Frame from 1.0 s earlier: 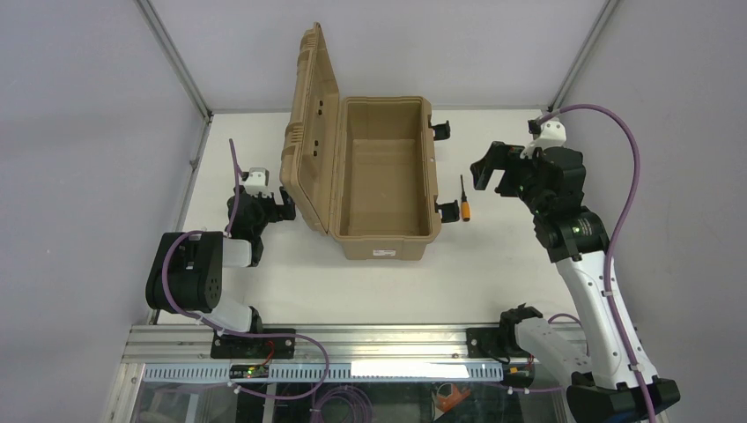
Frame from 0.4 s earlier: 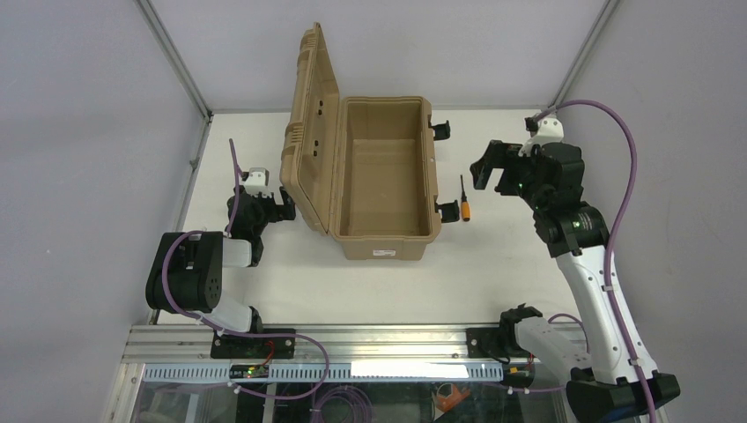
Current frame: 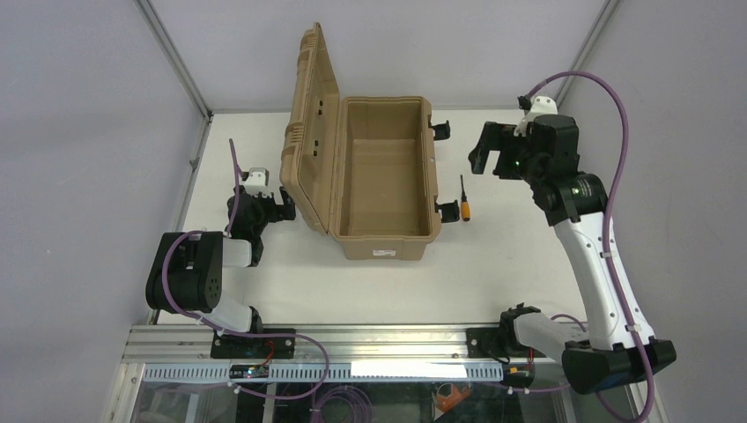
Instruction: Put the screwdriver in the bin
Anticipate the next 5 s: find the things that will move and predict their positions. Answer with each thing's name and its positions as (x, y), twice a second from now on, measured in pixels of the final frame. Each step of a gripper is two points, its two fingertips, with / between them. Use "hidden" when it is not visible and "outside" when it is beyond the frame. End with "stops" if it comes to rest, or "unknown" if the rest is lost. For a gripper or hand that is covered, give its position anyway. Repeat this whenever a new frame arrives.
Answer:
orange-handled screwdriver: (465, 199) (465, 199) (465, 199) (465, 199) (465, 199) (465, 199) (468, 192) (477, 148) (465, 130) (437, 138) (409, 153)
right gripper: (476, 172)/(497, 175) (462, 172)/(484, 173) (455, 183)/(476, 183) (454, 196)/(477, 197) (454, 207)/(477, 209) (460, 208)/(472, 209) (462, 203)/(474, 205) (471, 162)/(483, 163) (457, 149)/(470, 151) (430, 156)/(443, 158) (403, 169)/(416, 170)

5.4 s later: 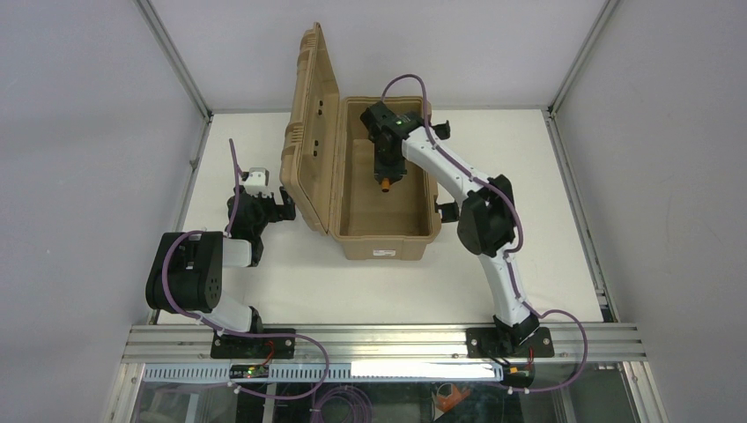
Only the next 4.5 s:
orange-handled screwdriver: (385, 166) (383, 178) (383, 182) stops
right gripper: (379, 180)/(392, 180) (377, 190)/(390, 190) (375, 193)/(391, 193) (374, 194)/(393, 195) (371, 183)/(396, 184) (367, 162)/(396, 161) (409, 139)/(432, 140) (451, 150)/(472, 153) (461, 181)/(481, 185) (460, 194)/(479, 198)

